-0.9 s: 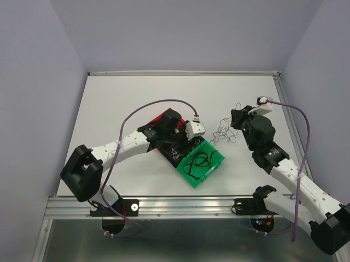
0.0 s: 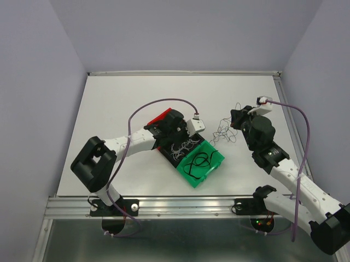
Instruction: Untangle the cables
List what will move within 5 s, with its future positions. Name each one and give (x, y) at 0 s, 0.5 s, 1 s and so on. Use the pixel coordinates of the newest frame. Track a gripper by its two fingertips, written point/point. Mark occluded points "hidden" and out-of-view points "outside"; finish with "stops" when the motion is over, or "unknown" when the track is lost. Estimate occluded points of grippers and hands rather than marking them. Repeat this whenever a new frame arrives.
thin black wire: (225, 129) (225, 129) (225, 129) (221, 126) (213, 108) (204, 109) (208, 135) (202, 153) (201, 159) stops
robot's left gripper: (187, 139)/(187, 139) (185, 142)/(185, 142) (183, 130)/(186, 135) (184, 121)/(189, 132) (183, 110)/(190, 124) (172, 111)/(181, 125) (165, 111)/(176, 125) (164, 110)/(175, 124) (166, 113)/(174, 126) (172, 124)/(178, 137) (172, 124)/(178, 137)
robot's right gripper: (233, 109)/(233, 109) (233, 109)/(233, 109) (233, 109)/(233, 109) (223, 111)/(223, 111) (222, 78)/(222, 78) (212, 77)/(212, 77) (215, 103)/(215, 103) (207, 126)/(207, 126) (206, 146)/(206, 146) (203, 158)/(203, 158) (195, 156)/(195, 156)

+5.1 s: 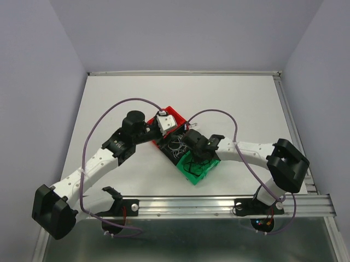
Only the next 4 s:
robot's left gripper: (172, 124)/(178, 137) (172, 125)/(177, 137) (172, 125)/(178, 137) (173, 126)/(178, 138) (174, 128)/(178, 141) (174, 129)/(179, 141) (174, 129)/(178, 141) (162, 118)/(172, 133) (124, 110)/(142, 116)
robot's right gripper: (198, 157)/(198, 157) (198, 156)/(202, 154) (199, 147)/(207, 144) (210, 152)/(215, 150) (214, 153)/(214, 153) (211, 153)/(211, 153) (206, 148)/(213, 146) (201, 127)/(221, 124) (207, 131)/(225, 129)

